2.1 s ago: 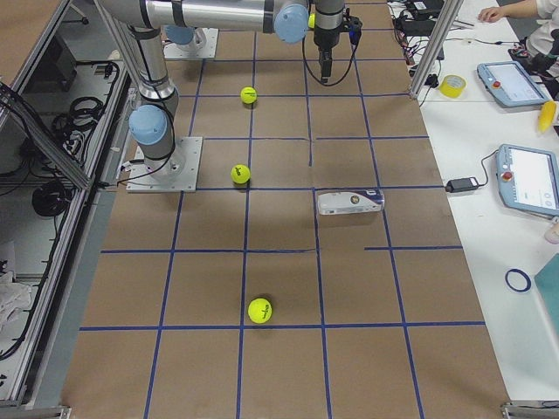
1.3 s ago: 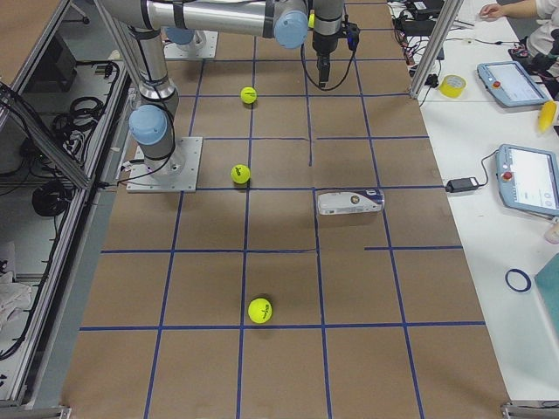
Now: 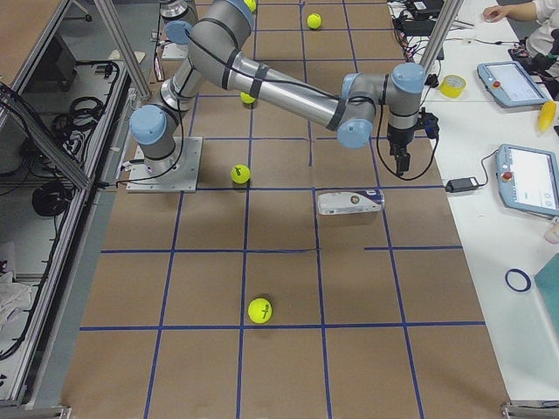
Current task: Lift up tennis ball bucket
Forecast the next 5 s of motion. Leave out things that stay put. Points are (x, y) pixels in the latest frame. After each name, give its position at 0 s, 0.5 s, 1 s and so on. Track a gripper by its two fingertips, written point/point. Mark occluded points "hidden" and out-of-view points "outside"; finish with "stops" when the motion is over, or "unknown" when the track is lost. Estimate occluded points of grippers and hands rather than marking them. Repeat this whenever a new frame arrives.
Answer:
clear tennis ball can with white label: (350, 202) (350, 202) (350, 202) (350, 201) (350, 201) (348, 192) (342, 158) (337, 125) (330, 102) (324, 83) (323, 81)
black robot gripper: (401, 175)/(401, 168) (397, 191)/(396, 183) (392, 206)/(391, 198) (389, 210)/(387, 202) (386, 211)/(385, 204) (383, 201)/(380, 193) (377, 159)/(372, 151) (371, 116)/(364, 109) (353, 88)/(346, 83) (332, 64)/(324, 62) (335, 58)/(323, 56)

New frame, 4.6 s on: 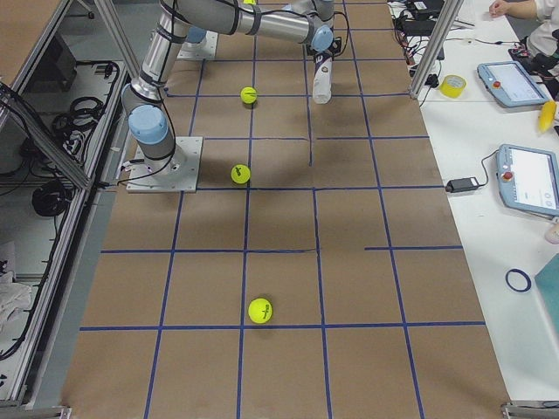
clear tennis ball can with white label: (322, 79) (324, 82) (325, 84) (322, 86) (315, 86) (310, 86) (314, 86) (316, 86) (316, 86) (320, 84) (331, 70)
black robot gripper: (328, 59)/(320, 58) (336, 58)/(324, 56) (344, 57)/(328, 53) (348, 61)/(330, 55) (347, 72)/(330, 61) (344, 78)/(328, 64) (332, 61)/(321, 50) (325, 60)/(317, 52) (323, 65)/(315, 58) (323, 69)/(316, 61) (326, 71)/(319, 59)

